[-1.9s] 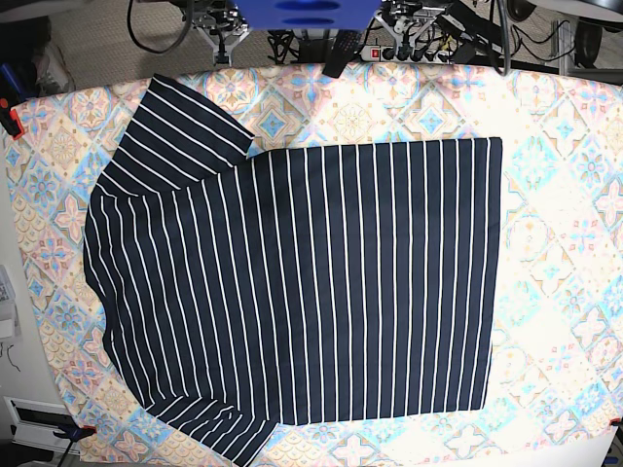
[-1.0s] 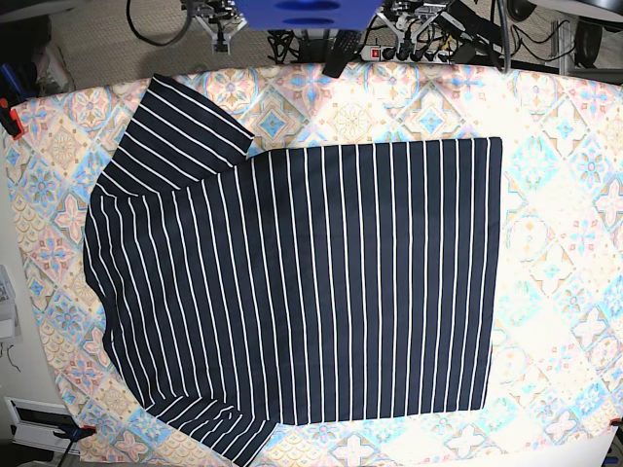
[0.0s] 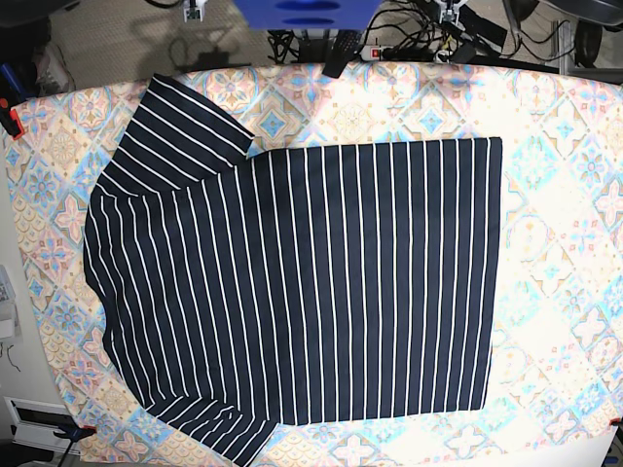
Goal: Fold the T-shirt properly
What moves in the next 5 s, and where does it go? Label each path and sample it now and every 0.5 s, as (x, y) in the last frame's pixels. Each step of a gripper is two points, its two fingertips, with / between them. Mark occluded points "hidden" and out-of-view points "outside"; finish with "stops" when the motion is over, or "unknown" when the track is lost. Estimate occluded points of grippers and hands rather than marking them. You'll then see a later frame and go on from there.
robot's left gripper: outside outside (446, 9)/(445, 9) (469, 69)/(468, 69) (469, 134)/(468, 134) (492, 124)/(484, 137) (487, 123)/(479, 144) (480, 138)/(475, 160) (477, 144)/(476, 145) (479, 139)/(478, 140) (483, 138)/(483, 139)
robot's right gripper: outside outside outside (120, 40)/(120, 40) (117, 69)/(117, 69) (117, 76)/(117, 76) (117, 75)/(117, 75) (117, 74)/(117, 74) (117, 74)/(117, 74) (120, 70)/(119, 70) (152, 93)/(136, 94)

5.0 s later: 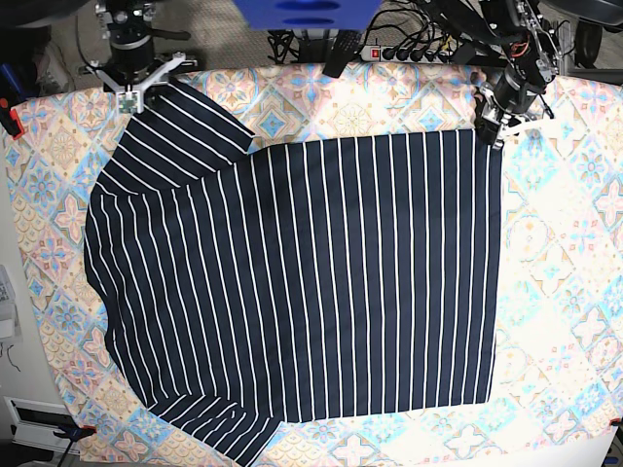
navy white-striped T-shirt: (289, 270) (289, 270) (289, 270) (290, 270) (296, 252) (300, 240) (300, 245) (299, 266) (299, 281) stops
robot's left gripper: (483, 138)/(483, 139) (484, 138)/(483, 139) (484, 137)/(483, 139) (484, 132)/(484, 133) (487, 110)/(487, 111) (496, 82)/(495, 83) (508, 132)/(507, 133) (517, 194)/(517, 195) (508, 221)/(507, 223) (506, 229)/(505, 230) (510, 194)/(503, 207)
robot's right gripper: (152, 93)/(136, 94) (178, 83)/(150, 85) (179, 68)/(152, 70) (151, 83)/(146, 83) (149, 57)/(148, 58) (148, 30)/(146, 31) (142, 112)/(141, 112) (136, 208)/(135, 207) (172, 264)/(171, 264) (184, 291)/(182, 291) (187, 267)/(167, 268)

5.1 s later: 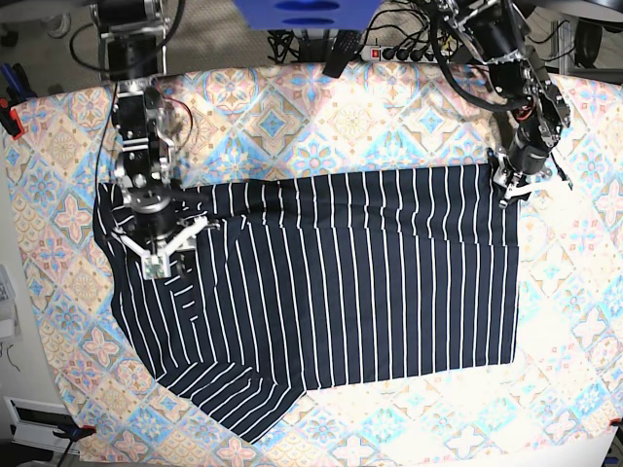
navy white-striped T-shirt: (300, 284) (300, 284) (300, 284) (300, 284) (300, 284) (300, 284) (297, 270) (294, 256) (293, 217) (291, 196) (286, 191)
robot's left gripper: (508, 187)/(501, 199) (508, 169)/(503, 182) (495, 153)/(492, 167) (491, 180)/(490, 191) (488, 181)/(488, 182) (488, 181)/(488, 181) (489, 180)/(489, 181) (488, 161)/(488, 162) (498, 109)/(498, 110) (497, 90)/(497, 90) (497, 82)/(492, 94)
robot's right gripper: (180, 261)/(159, 263) (156, 209)/(135, 210) (156, 207)/(136, 207) (150, 203)/(129, 203) (132, 194)/(116, 178) (134, 200)/(124, 178) (142, 222)/(134, 200) (135, 177)/(135, 176) (110, 129)/(109, 128) (106, 107)/(106, 105) (94, 113)/(84, 93)

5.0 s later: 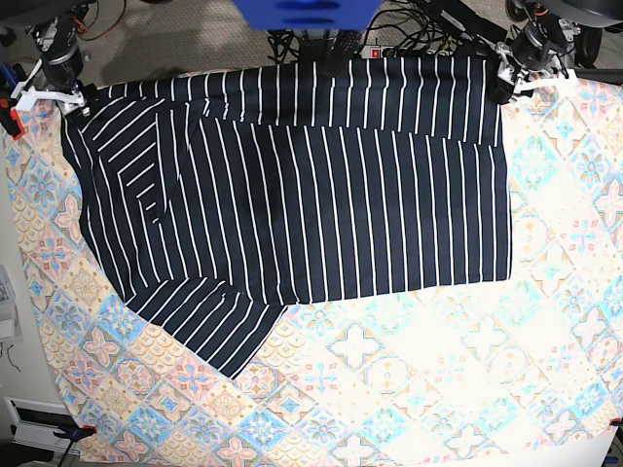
navy white-striped T-shirt: (286, 191) (286, 191) (286, 191) (286, 191) (286, 191) (286, 191) (285, 190) (283, 189) (281, 187) (278, 185) (275, 181)
robot's left gripper: (497, 82)/(492, 94) (528, 101)/(525, 114) (536, 161)/(531, 174) (528, 237)/(518, 249) (522, 258)/(512, 270) (514, 249)/(504, 261) (494, 254)/(493, 255) (504, 249)/(503, 250) (508, 231)/(507, 232) (517, 219)/(516, 220) (515, 219)/(514, 220)
robot's right gripper: (94, 113)/(84, 93) (72, 121)/(65, 98) (105, 184)/(84, 167) (150, 237)/(123, 227) (151, 240)/(125, 229) (152, 239)/(125, 229) (152, 240)/(125, 229) (153, 269)/(127, 259) (134, 287)/(107, 280) (139, 267)/(112, 266) (139, 267)/(138, 267)

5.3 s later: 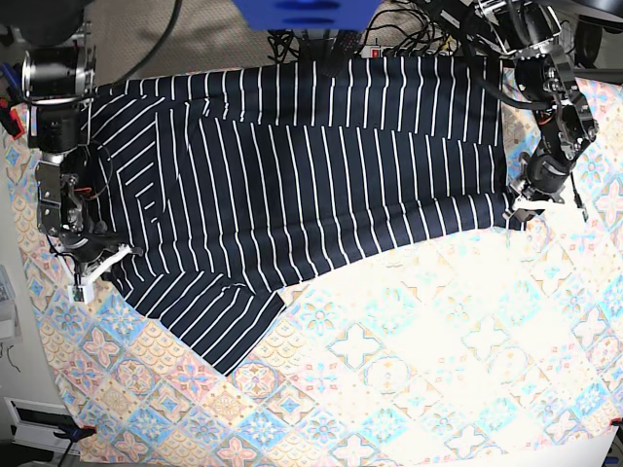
navy white-striped T-shirt: (274, 179) (274, 179) (274, 179) (273, 178) (273, 176) (274, 166) (270, 155) (265, 145) stops
robot's left gripper: (517, 213)/(516, 214) (519, 216)/(518, 217) (518, 216)/(517, 217) (518, 214)/(517, 215) (518, 213)/(517, 213) (521, 209)/(520, 210) (519, 188)/(518, 189) (512, 158)/(511, 158) (503, 138)/(501, 139) (505, 137)/(498, 141) (504, 137)/(496, 142)
robot's right gripper: (118, 265)/(118, 265) (110, 260)/(99, 260) (126, 263)/(97, 261) (139, 263)/(122, 263) (125, 259)/(124, 259) (107, 244)/(105, 245) (91, 221)/(89, 221) (82, 199)/(80, 199) (83, 200)/(81, 201) (78, 196)/(59, 193) (124, 275)/(98, 274)

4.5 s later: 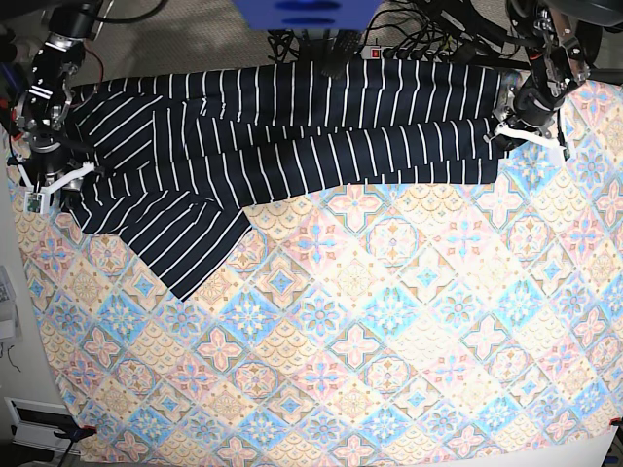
navy white-striped T-shirt: (263, 144) (263, 144) (263, 144) (263, 144) (265, 141) (270, 136) (274, 133) stops
robot's left gripper: (505, 137)/(498, 141) (504, 137)/(496, 142) (504, 137)/(496, 142) (504, 144)/(496, 148) (504, 145)/(497, 150) (505, 148)/(497, 153) (504, 154)/(497, 159) (506, 154)/(498, 159) (523, 150)/(510, 160) (520, 130)/(496, 150) (486, 131)/(466, 143)
robot's right gripper: (78, 196)/(59, 193) (124, 275)/(98, 274) (173, 257)/(149, 261) (176, 253)/(156, 257) (171, 231)/(170, 232) (125, 200)/(124, 200) (92, 141)/(91, 141) (92, 151)/(77, 150) (187, 149)/(171, 153) (206, 153)/(191, 158) (207, 153)/(192, 158)

